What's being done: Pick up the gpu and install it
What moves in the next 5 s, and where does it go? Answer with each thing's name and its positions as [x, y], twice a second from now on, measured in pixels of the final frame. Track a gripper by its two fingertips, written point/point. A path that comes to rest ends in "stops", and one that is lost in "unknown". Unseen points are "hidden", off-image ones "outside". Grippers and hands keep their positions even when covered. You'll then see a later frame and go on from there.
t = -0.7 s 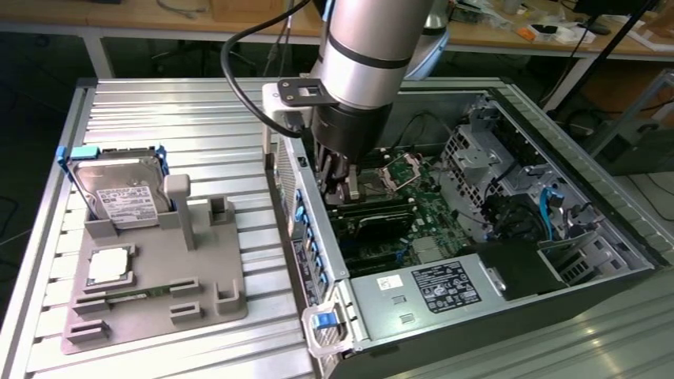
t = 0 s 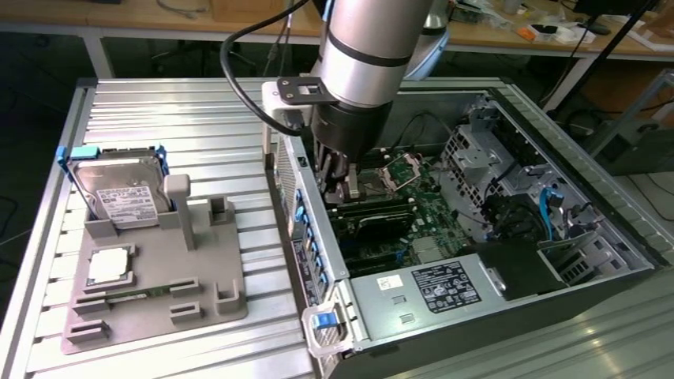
robot gripper: [339, 206]/[347, 200] [338, 206]/[346, 200] [338, 206]/[345, 200] [337, 207]/[344, 200] [337, 207]/[344, 201] [336, 209]/[344, 202] [338, 209]/[346, 203] [344, 209]/[351, 203] [350, 209]/[357, 203] [356, 209]/[363, 202] [360, 208]/[368, 202]

